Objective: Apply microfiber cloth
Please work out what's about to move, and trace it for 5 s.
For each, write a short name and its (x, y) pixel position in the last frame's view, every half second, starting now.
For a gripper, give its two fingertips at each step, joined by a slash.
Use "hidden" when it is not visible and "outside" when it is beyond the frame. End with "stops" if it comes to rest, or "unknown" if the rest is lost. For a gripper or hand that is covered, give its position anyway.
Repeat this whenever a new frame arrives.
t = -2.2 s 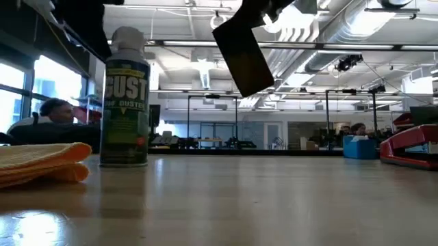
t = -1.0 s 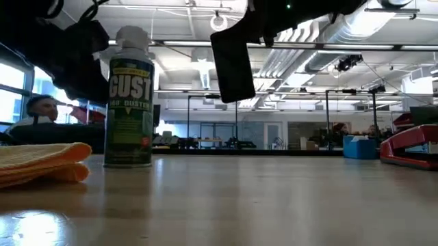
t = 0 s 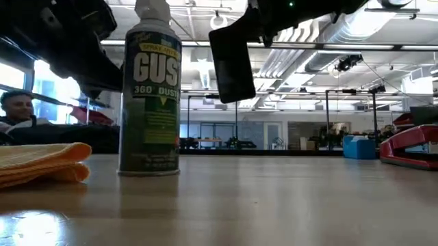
black smartphone: (232, 65) (227, 49) (217, 35) (210, 46) (201, 51) (191, 55) (190, 55) (189, 55) (188, 49) (185, 45) (182, 53)
left gripper: (146, 86)/(130, 91) (142, 29)/(129, 26) outside (168, 3)/(142, 5) stops
right gripper: (218, 36)/(220, 40) (214, 19)/(216, 23) (207, 5)/(209, 8) (201, 15)/(203, 18) (193, 20)/(195, 24) (185, 24)/(188, 27) (185, 24)/(187, 27) (184, 23)/(186, 27) (183, 17)/(185, 20) (181, 12)/(183, 16) (179, 19)/(181, 23)

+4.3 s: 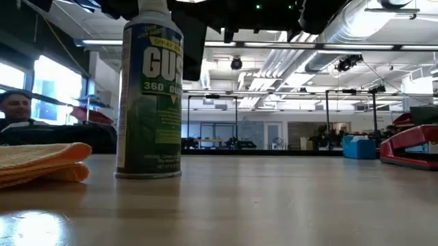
green air duster can: (151, 81) (151, 81) (151, 81) (150, 81) (144, 81) (143, 80) (142, 78) stops
black smartphone: (185, 42) (183, 50) (181, 57) (180, 62) (180, 61) (192, 62) (207, 64) (210, 69) (218, 51) (230, 22) (229, 24)
left gripper: (166, 1)/(140, 3) (166, 2)/(140, 4) (167, 2)/(140, 4) (167, 4)/(139, 4) (168, 7)/(135, 6) (168, 7)/(133, 6) (168, 6)/(130, 6) (168, 5)/(130, 5) (168, 5)/(130, 5) outside (173, 14)/(157, 16)
right gripper: (182, 10)/(184, 13) (180, 16)/(182, 20) (177, 23)/(179, 27) (175, 28)/(177, 32) (173, 26)/(175, 30) (182, 30)/(184, 33) (193, 35)/(195, 38) (194, 40)/(196, 43) (194, 43)/(196, 46) outside (203, 35)/(207, 38)

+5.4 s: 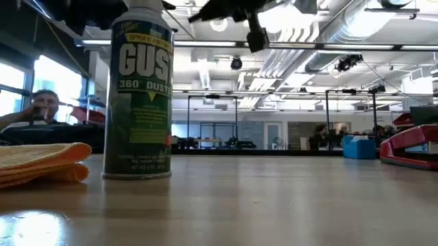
black smartphone: (216, 10) (208, 4) (206, 3) (204, 2) (200, 2) hidden hidden (185, 1) (189, 2) stops
left gripper: (176, 8)/(177, 31) (194, 25)/(170, 20) (195, 18)/(173, 36) (196, 10)/(177, 52) (195, 7)/(177, 55) (176, 2)/(167, 20) outside outside outside outside outside
right gripper: (188, 18)/(191, 22) (181, 10)/(183, 14) (180, 8)/(183, 12) (179, 5)/(183, 9) (193, 11)/(195, 9) outside outside outside outside outside outside

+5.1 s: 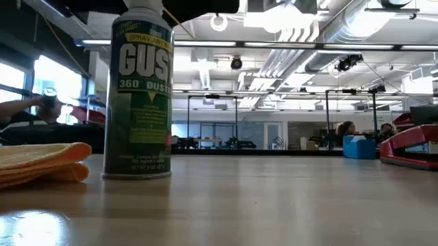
black smartphone: (192, 1) (241, 21) (243, 43) (234, 45) (232, 45) (228, 45) (217, 44) (212, 40) (207, 55) (207, 17) (208, 46)
left gripper: outside outside (177, 26)/(152, 16) (178, 33)/(152, 20) (178, 34)/(152, 20) stops
right gripper: outside outside (226, 14)/(228, 17) (221, 13)/(224, 16) (220, 13)/(222, 16) (217, 13)/(220, 16) (210, 12)/(212, 16) (206, 7)/(208, 11) (199, 21)/(201, 25) outside (197, 21)/(199, 25)

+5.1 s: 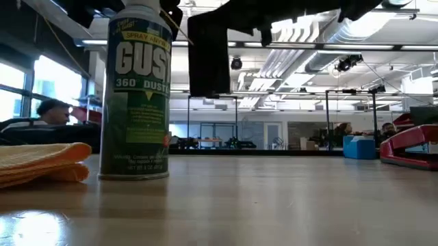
green air duster can: (138, 77) (138, 77) (137, 77) (136, 77) (136, 77) (137, 77) (137, 77) (138, 77) (138, 77) (143, 82) (171, 92)
black smartphone: (209, 55) (214, 46) (226, 67) (206, 36) (207, 60) (214, 96) (232, 63) (258, 74) (248, 96) (250, 95) (264, 84)
left gripper: (175, 36)/(150, 20) (175, 36)/(150, 20) (175, 36)/(150, 20) (174, 36)/(149, 20) (174, 36)/(149, 20) (174, 36)/(149, 20) outside outside (115, 36)/(131, 39) (128, 57)/(143, 61) (169, 87)/(171, 89)
right gripper: (197, 21)/(199, 25) (202, 13)/(204, 16) (206, 33)/(208, 36) (196, 7)/(198, 10) outside (194, 65)/(197, 69) (213, 34)/(216, 38) (234, 44)/(237, 48) (228, 70)/(234, 73) (229, 71)/(235, 74) (240, 61)/(246, 64)

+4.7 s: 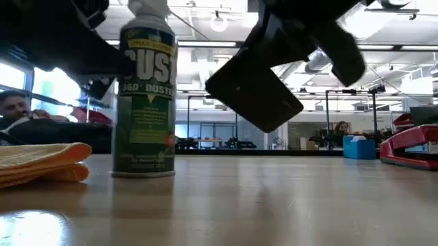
green air duster can: (146, 84) (188, 98) (209, 107) (214, 110) stops
black smartphone: (254, 93) (271, 77) (278, 84) (301, 89) (306, 61) (289, 19) (261, 6) (257, 4) (253, 2) (241, 1) (218, 1)
left gripper: (135, 68)/(149, 72) (192, 100)/(186, 100) (214, 106)/(204, 105) (204, 44)/(196, 45) outside outside outside outside outside outside outside
right gripper: (231, 68)/(237, 72) (246, 55)/(252, 59) (256, 65)/(261, 68) (276, 67)/(282, 70) outside outside outside outside outside outside outside

